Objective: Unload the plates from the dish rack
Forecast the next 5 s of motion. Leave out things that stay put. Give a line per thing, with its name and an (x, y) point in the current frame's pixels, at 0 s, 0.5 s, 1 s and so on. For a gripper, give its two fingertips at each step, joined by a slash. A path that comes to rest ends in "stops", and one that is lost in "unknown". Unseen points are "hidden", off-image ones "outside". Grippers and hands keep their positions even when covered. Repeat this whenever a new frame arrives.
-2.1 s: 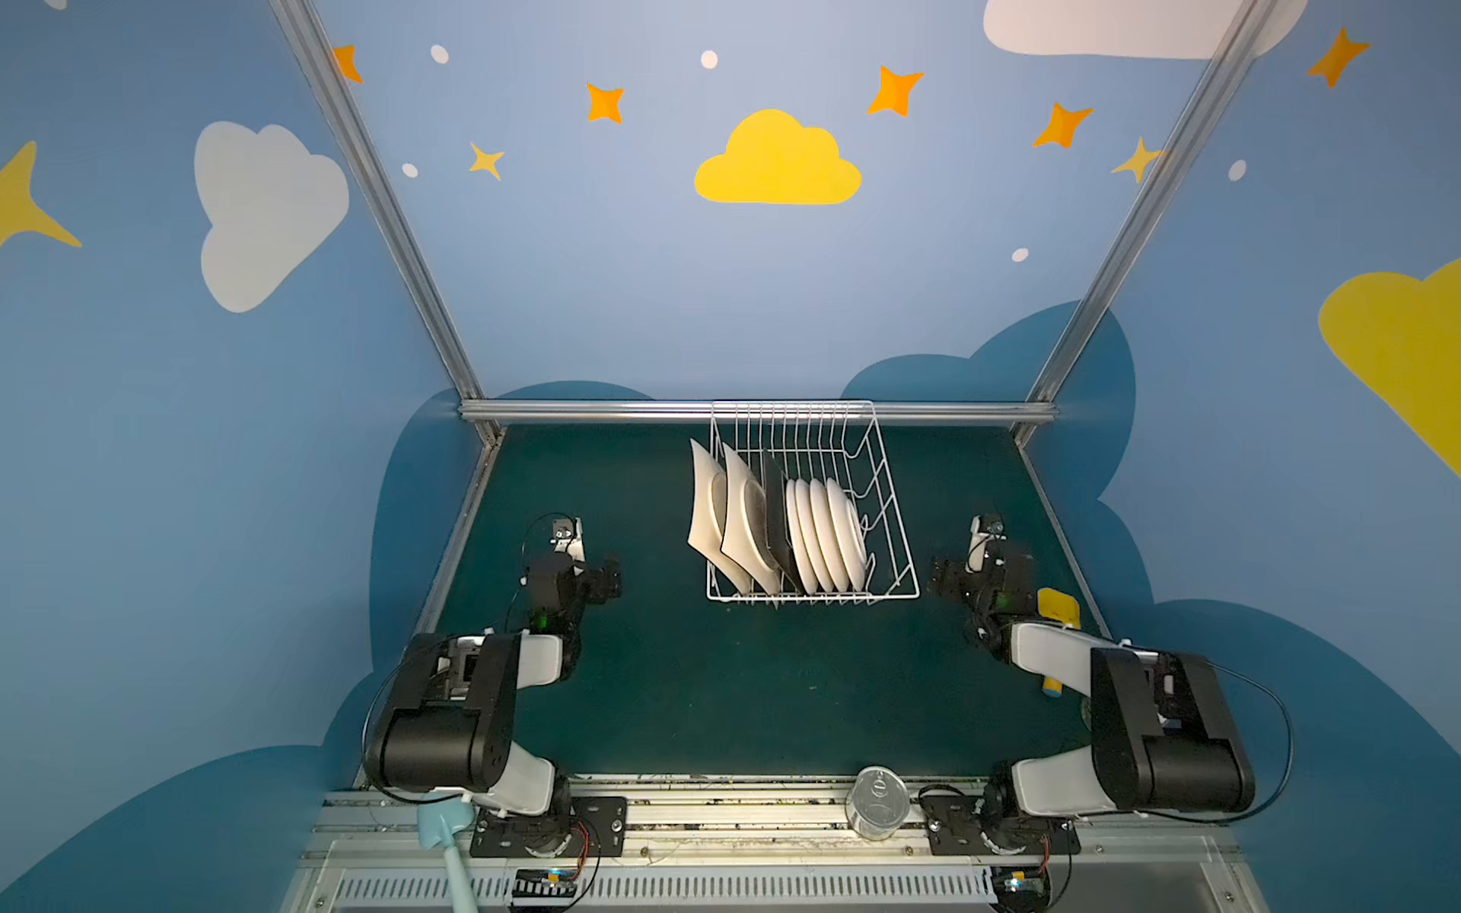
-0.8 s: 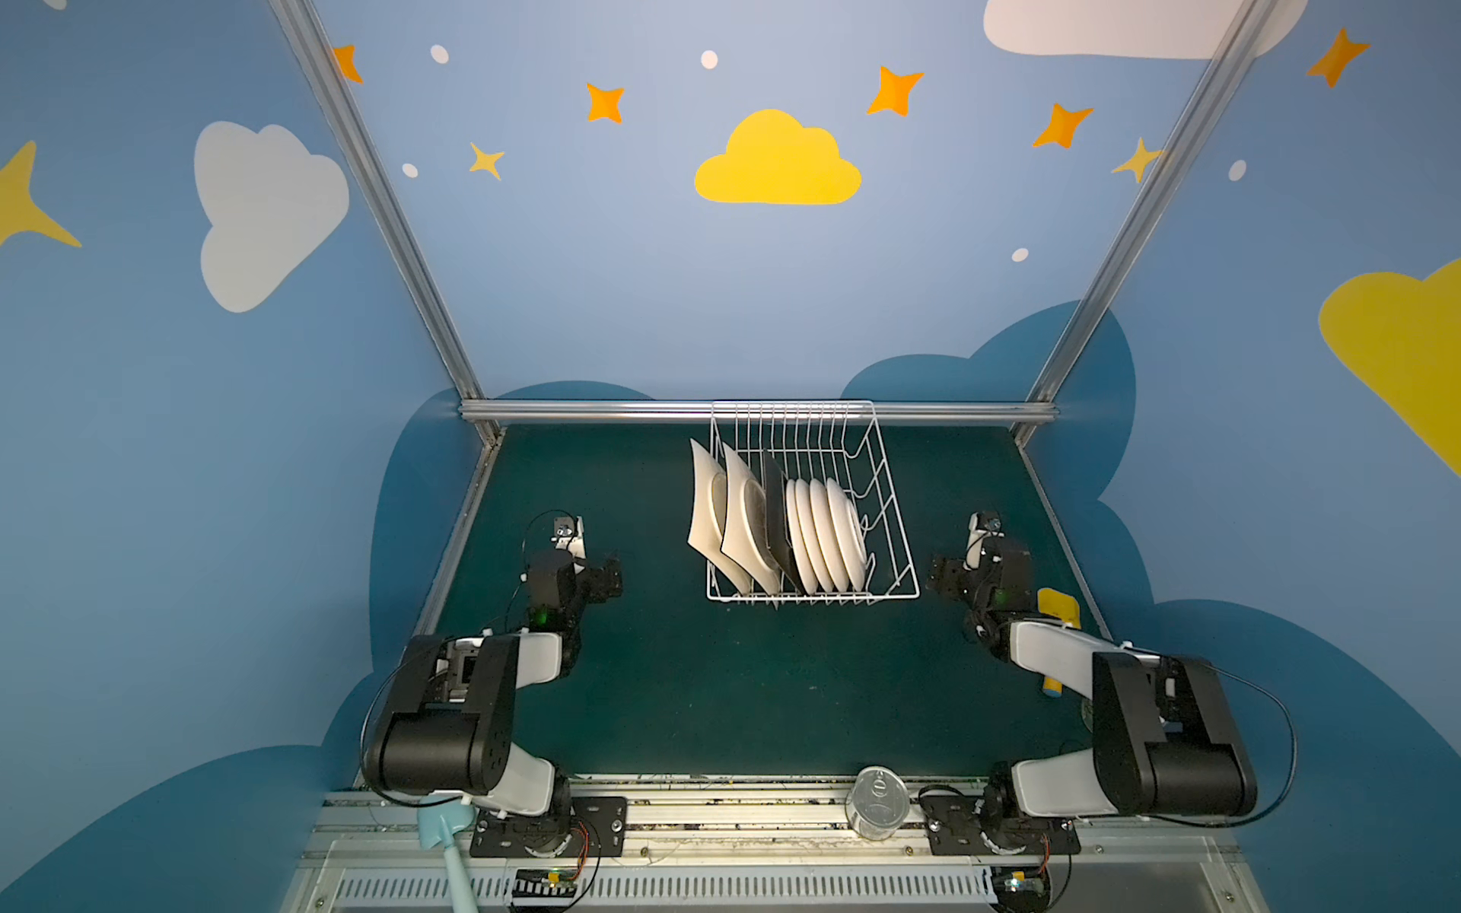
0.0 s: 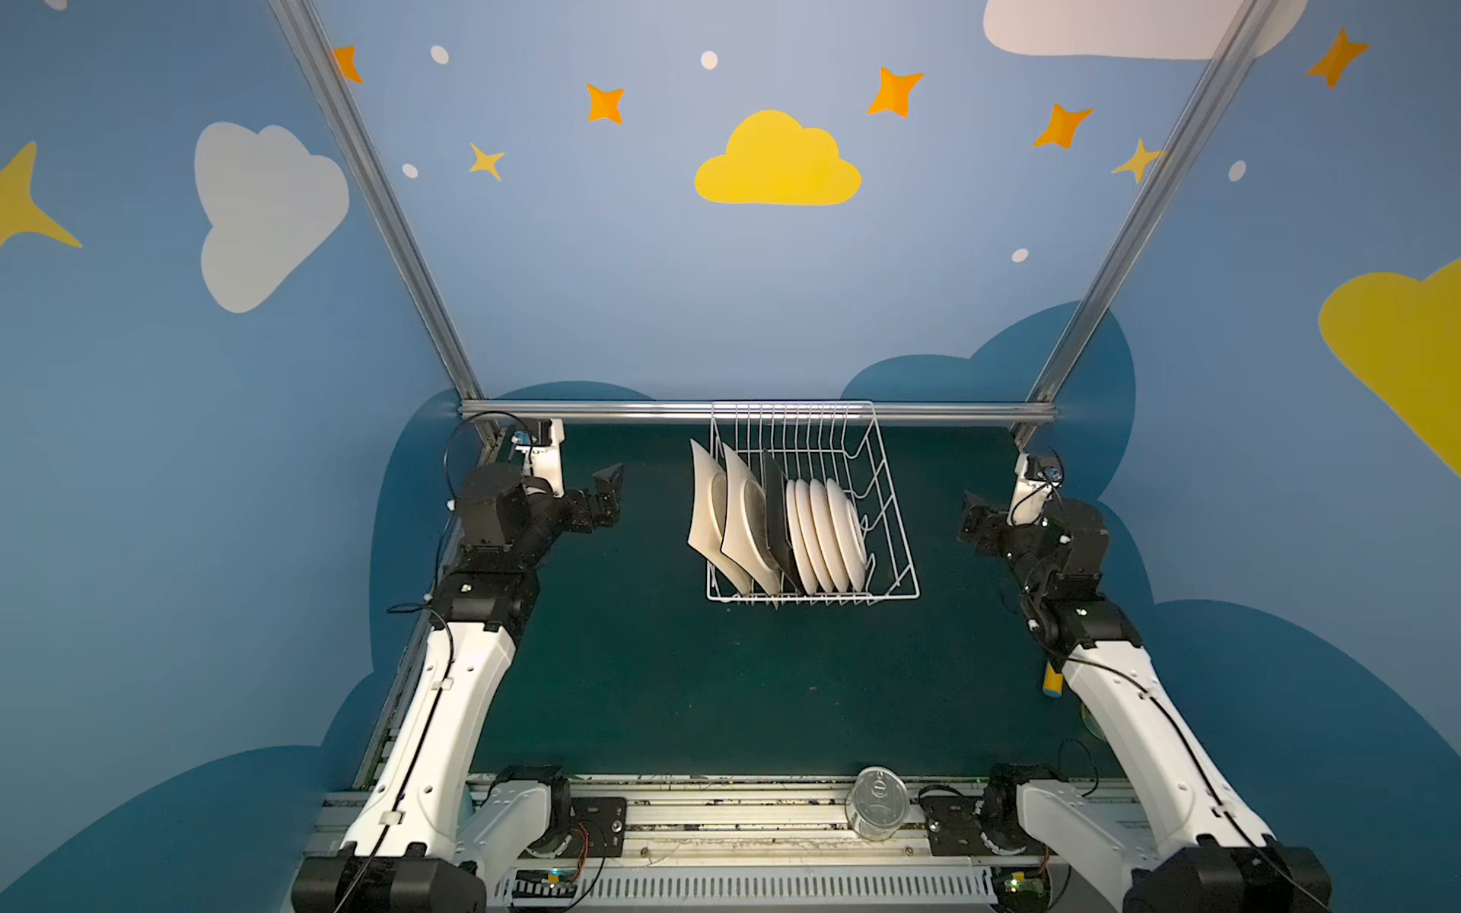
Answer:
white square plate: (717, 518) (717, 518) (717, 518) (717, 518) (717, 518) (717, 518) (715, 517) (712, 516) (695, 500) (677, 481) (660, 462)
left gripper: (621, 468)/(619, 495) (664, 472)/(657, 493) (686, 478)/(677, 496) (708, 484)/(697, 499) (723, 491)/(710, 504) (722, 497)/(714, 507) (721, 500)/(714, 507) (719, 500)/(712, 507) (701, 488)/(696, 493) (686, 481)/(680, 483) (670, 473)/(664, 472)
right gripper: (966, 500)/(961, 523) (920, 477)/(925, 502) (895, 489)/(901, 512) (871, 502)/(877, 521) (860, 507)/(866, 525) (858, 507)/(865, 525) (860, 507)/(867, 526) (863, 507)/(870, 527) (860, 496)/(867, 517) (856, 479)/(862, 500) (851, 461)/(858, 484)

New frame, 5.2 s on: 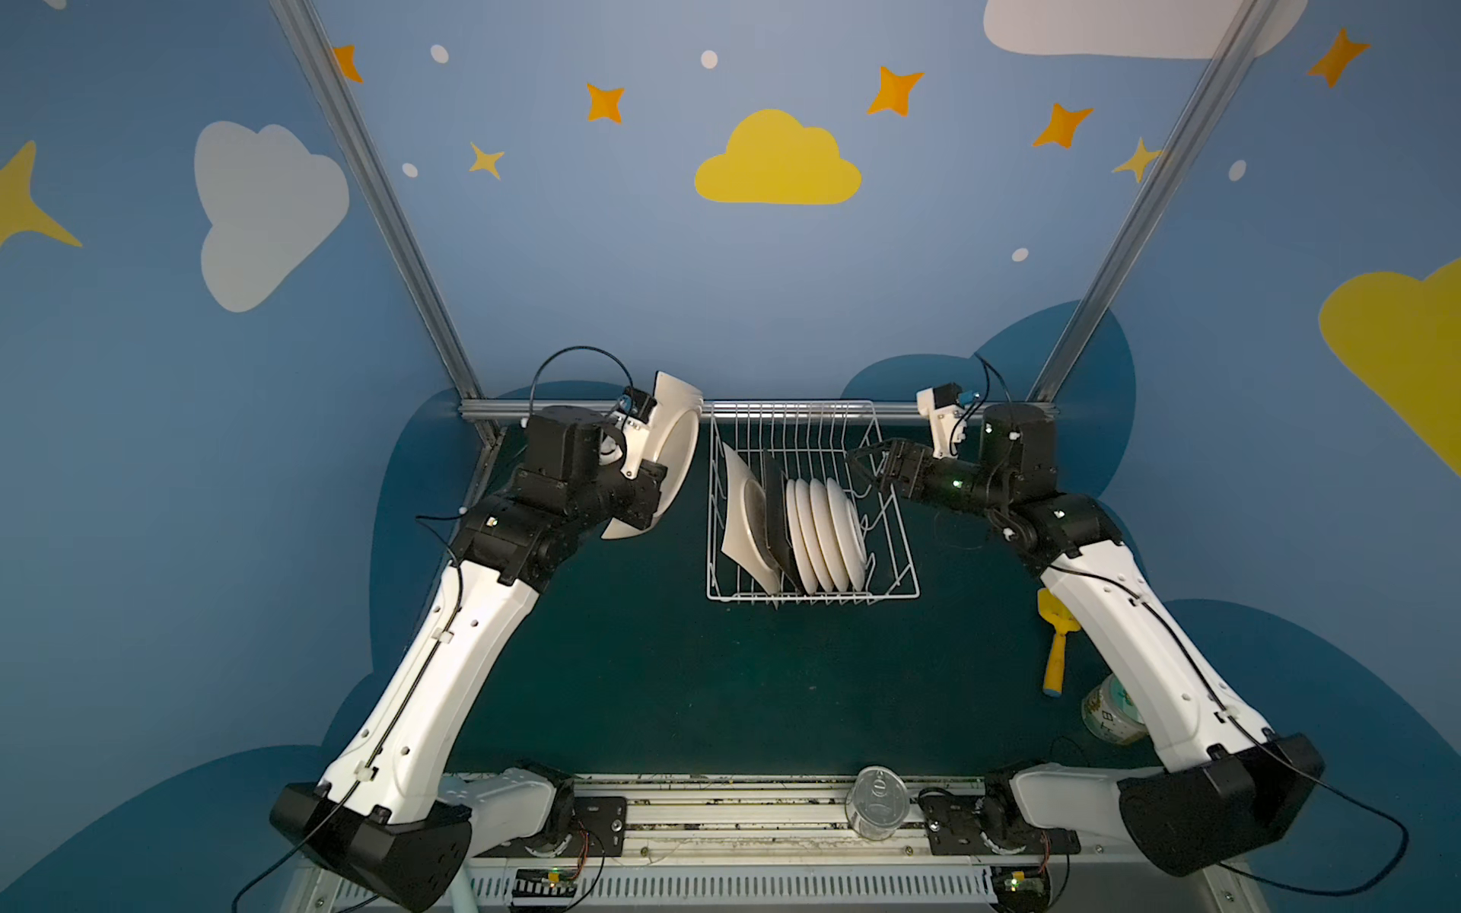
white square plate: (653, 454) (709, 456) (737, 453) (742, 456) (741, 462) (740, 462) (751, 447) (779, 421) (780, 429) (774, 434) (762, 441)
left gripper: (664, 470)/(657, 468) (703, 479)/(699, 475) (726, 484)/(724, 478) (733, 487)/(730, 480) (733, 491)/(730, 484) (733, 492)/(727, 478) (725, 490)/(703, 450) (692, 489)/(660, 461) (695, 456)/(683, 459) (707, 443)/(703, 458) (723, 444)/(719, 457)
right gripper: (849, 454)/(856, 477) (830, 430)/(839, 455) (797, 432)/(808, 458) (777, 444)/(787, 465) (772, 454)/(780, 468) (772, 459)/(777, 466) (783, 446)/(786, 453) (813, 423)/(815, 430) (814, 427)/(817, 434) (810, 431)/(812, 438) (797, 437)/(800, 444)

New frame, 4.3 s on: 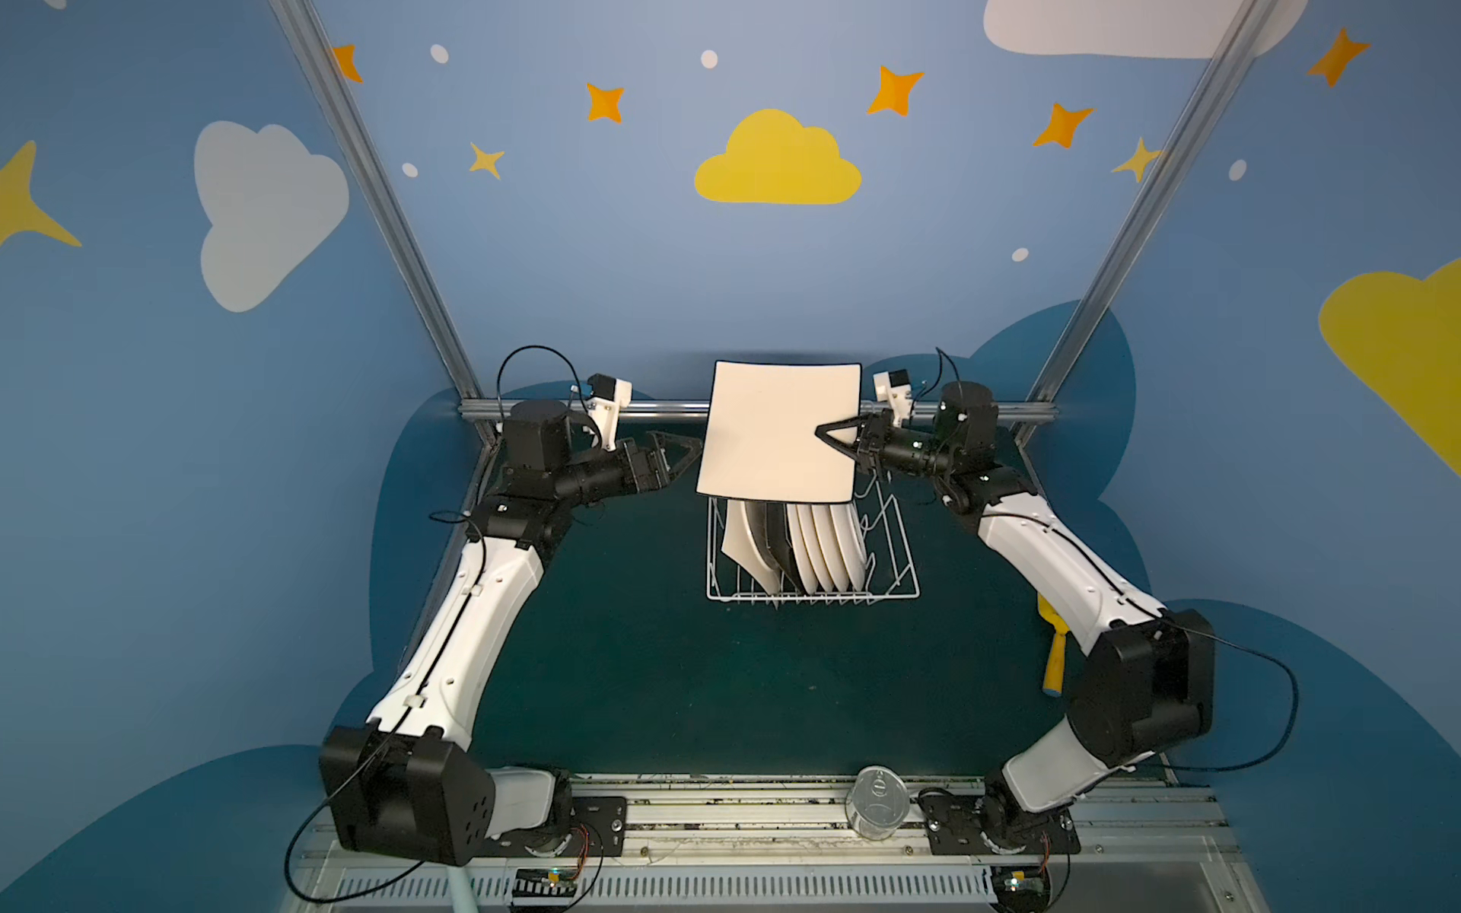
white square plate: (778, 431) (767, 438) (756, 445) (755, 443) (754, 446) (740, 444) (699, 431) (640, 450) (620, 479) (627, 497) (634, 515)
left gripper: (701, 443)/(696, 459) (717, 444)/(712, 458) (733, 445)/(728, 456) (728, 446)/(725, 453) (725, 450)/(722, 457) (710, 449)/(708, 456) (672, 435)/(670, 442) (612, 454)/(609, 460) (594, 479)/(592, 486) (602, 495)/(600, 500) (611, 510)/(609, 515)
right gripper: (815, 429)/(817, 436) (802, 435)/(805, 442) (790, 441)/(792, 447) (789, 437)/(791, 445) (787, 433)/(790, 448) (791, 435)/(796, 457) (804, 450)/(811, 471) (776, 499)/(785, 518) (763, 529)/(773, 546) (760, 539)/(770, 556) (757, 548)/(768, 565)

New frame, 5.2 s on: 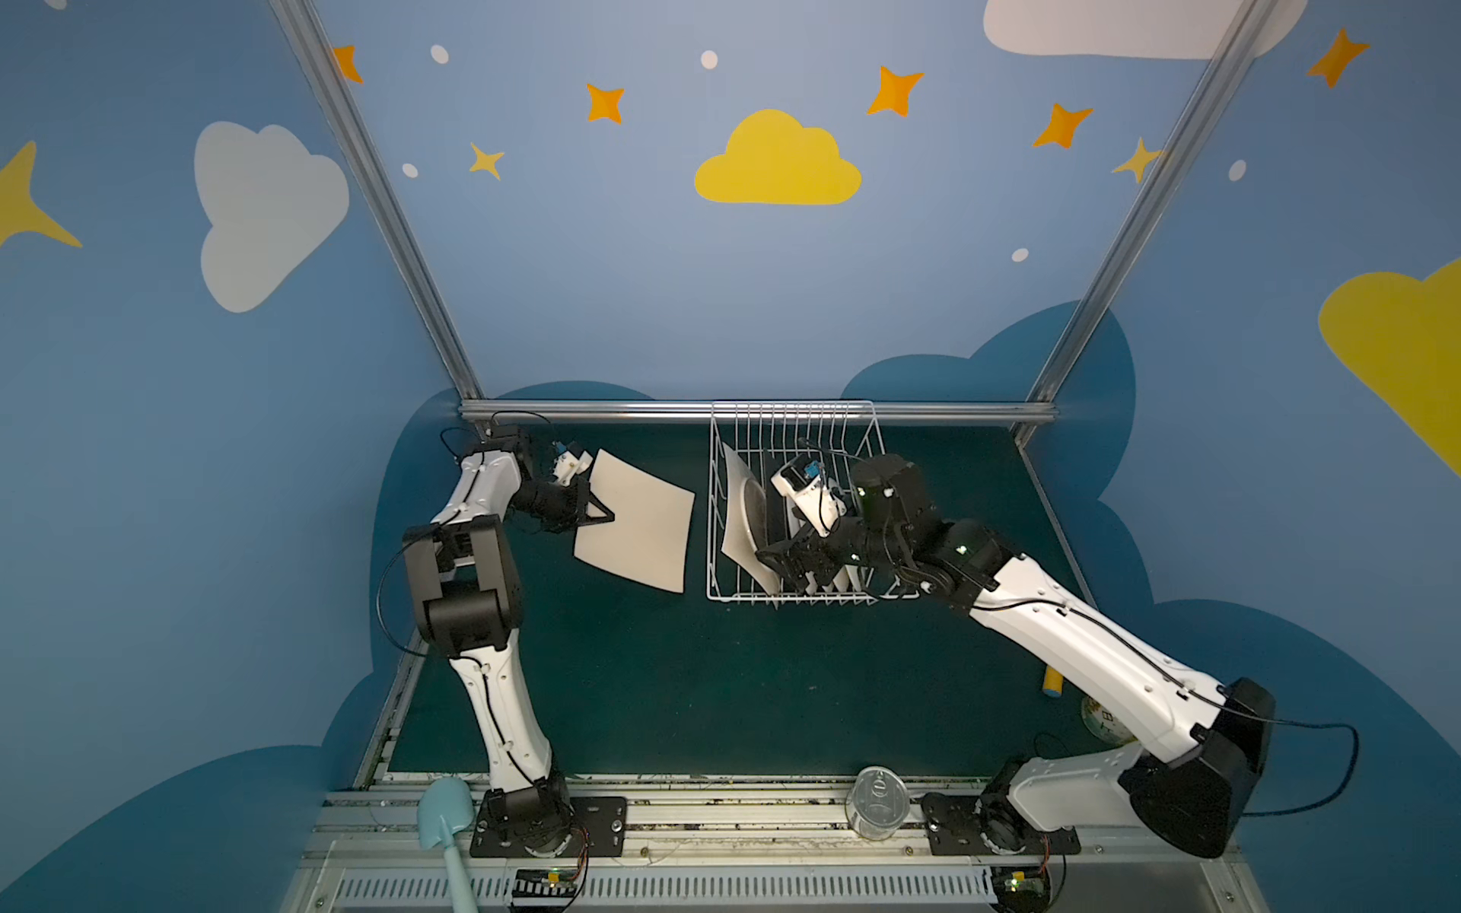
left gripper: (614, 516)/(612, 520) (606, 517)/(604, 522) (598, 518)/(596, 523) (596, 520)/(593, 528) (584, 511)/(578, 524) (573, 482)/(568, 498) (606, 441)/(601, 460) (693, 469)/(685, 486) (737, 489)/(725, 502) (751, 494)/(737, 505) (754, 495)/(740, 506)
right gripper: (756, 552)/(767, 568) (758, 555)/(769, 571) (760, 557)/(772, 573) (763, 557)/(774, 573) (766, 555)/(778, 571) (770, 548)/(782, 564) (778, 535)/(789, 552) (800, 523)/(809, 541) (811, 530)/(820, 546) stops

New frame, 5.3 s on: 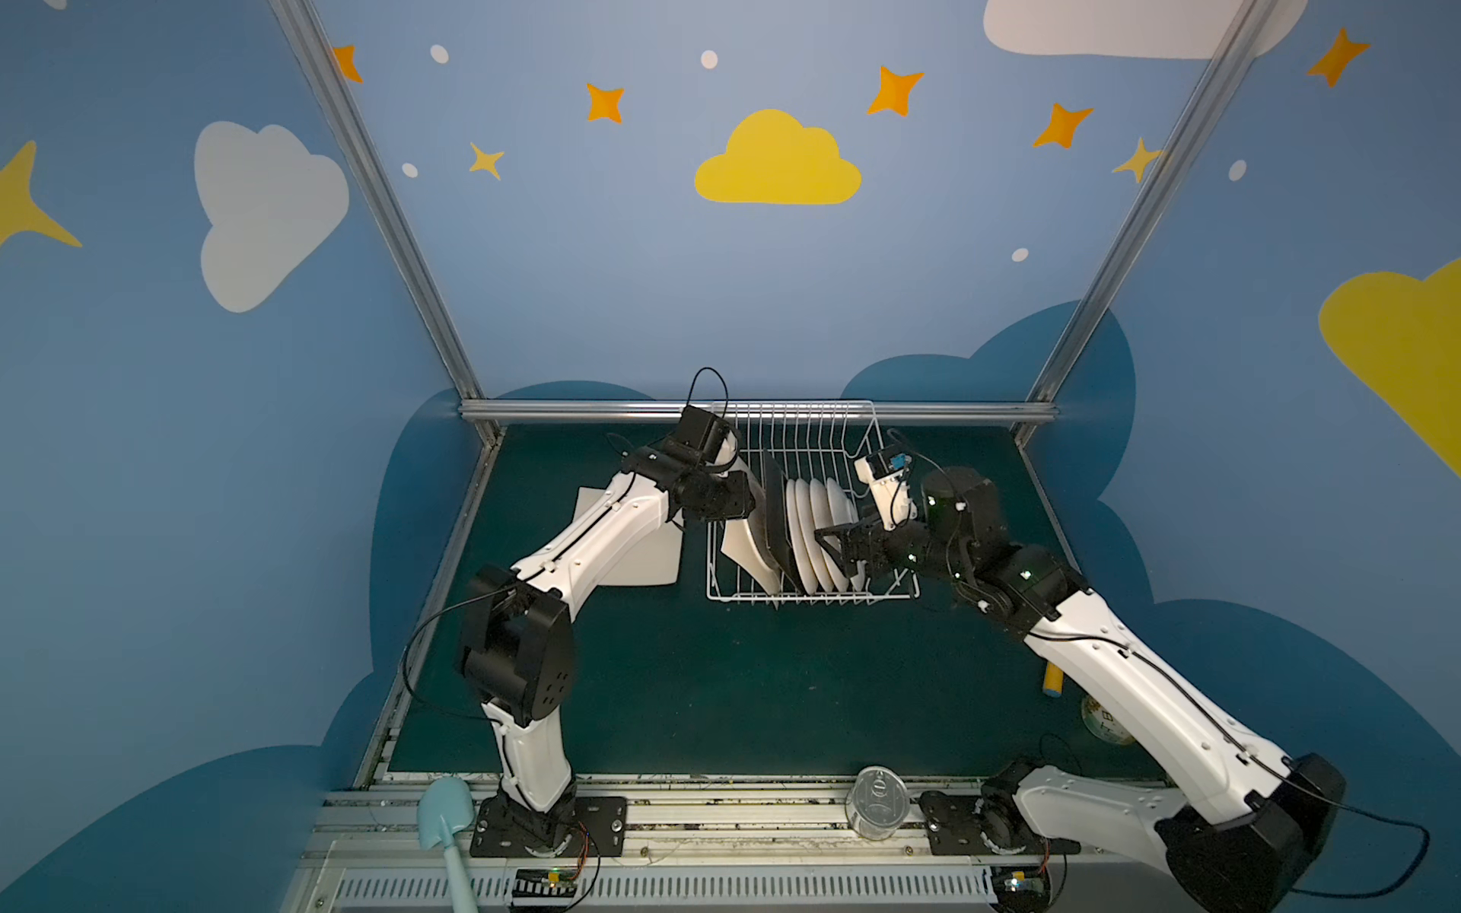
white square plate: (749, 520) (749, 518) (749, 518) (744, 518) (737, 513) (726, 507) (703, 492) (693, 471) (721, 476) (745, 486) (749, 481)
left gripper: (756, 495)/(742, 507) (756, 498)/(749, 504) (756, 498)/(749, 504) (753, 498)/(746, 504) (744, 494)/(738, 499) (732, 489)/(725, 494) (708, 480)/(701, 483) (701, 479)/(694, 477) (719, 500)/(714, 496) (738, 517)/(735, 512) (744, 514)/(741, 508)
right gripper: (815, 532)/(824, 550) (815, 532)/(824, 550) (819, 530)/(829, 548) (819, 530)/(829, 548) (819, 530)/(829, 548) (819, 530)/(828, 548) (813, 524)/(823, 541) (810, 493)/(821, 515) (818, 457)/(829, 481) (814, 444)/(825, 467) (796, 460)/(804, 476)

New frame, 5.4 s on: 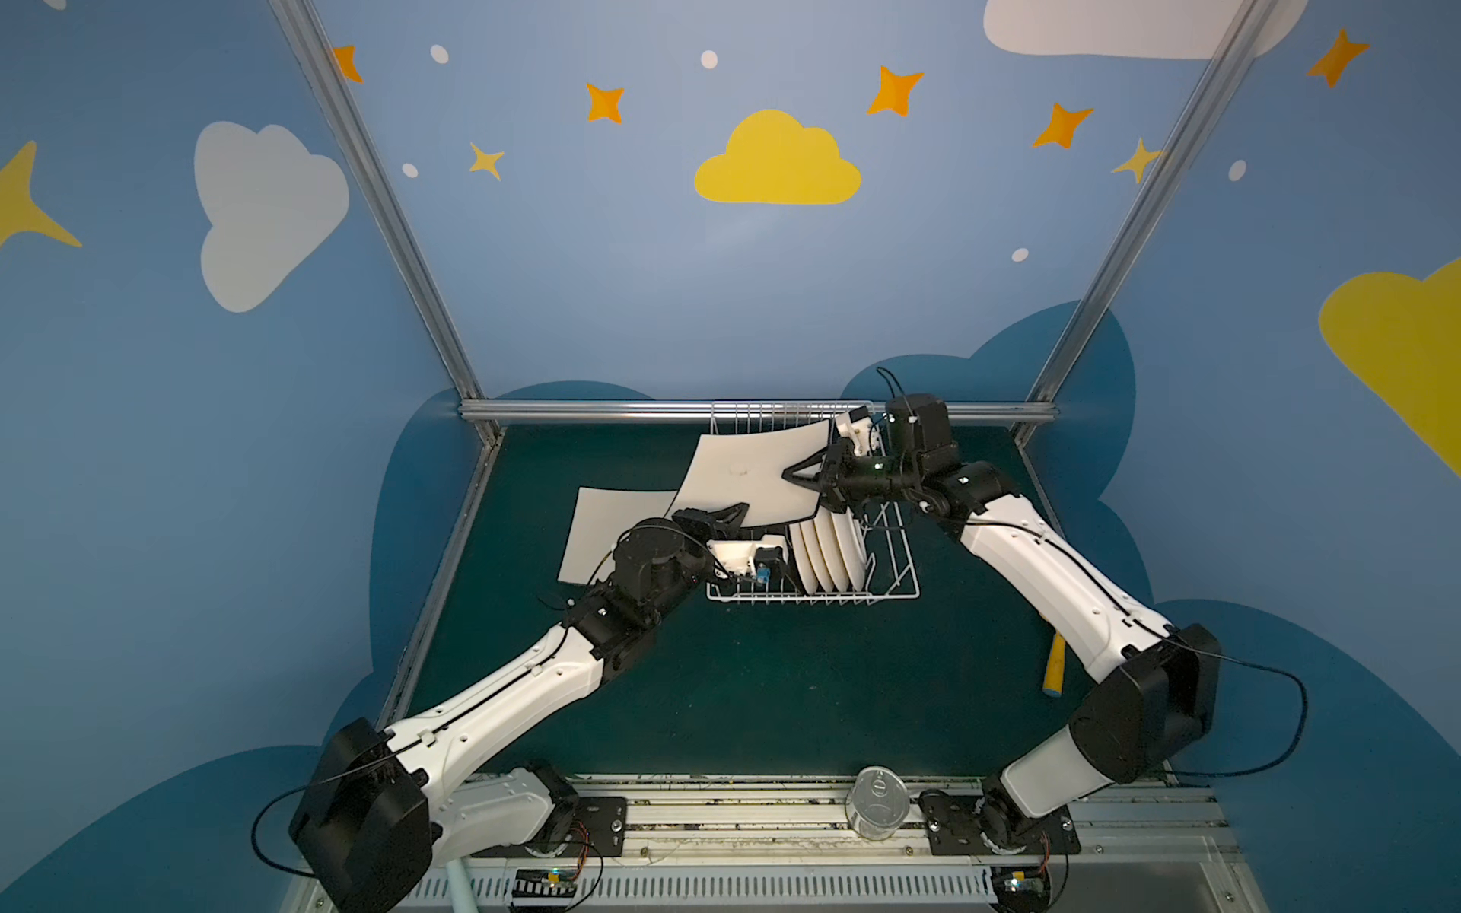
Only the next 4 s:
white square plate: (751, 477) (751, 473) (783, 452) (804, 440) (806, 445) (800, 447) (791, 455) (783, 464) (777, 467)
left gripper: (749, 511)/(746, 504) (751, 511)/(749, 494) (733, 509)/(711, 476) (701, 483)/(677, 463) (655, 429)/(655, 456) (691, 427)/(691, 448) (733, 431)/(731, 453) (751, 442)/(747, 462) (753, 458)/(751, 467)
right gripper: (781, 472)/(788, 484) (785, 472)/(788, 480) (817, 456)/(820, 463) (838, 446)/(841, 453) (840, 450)/(842, 456) (835, 451)/(838, 457) (824, 456)/(826, 462) (815, 464)/(817, 471) (809, 466)/(811, 474)

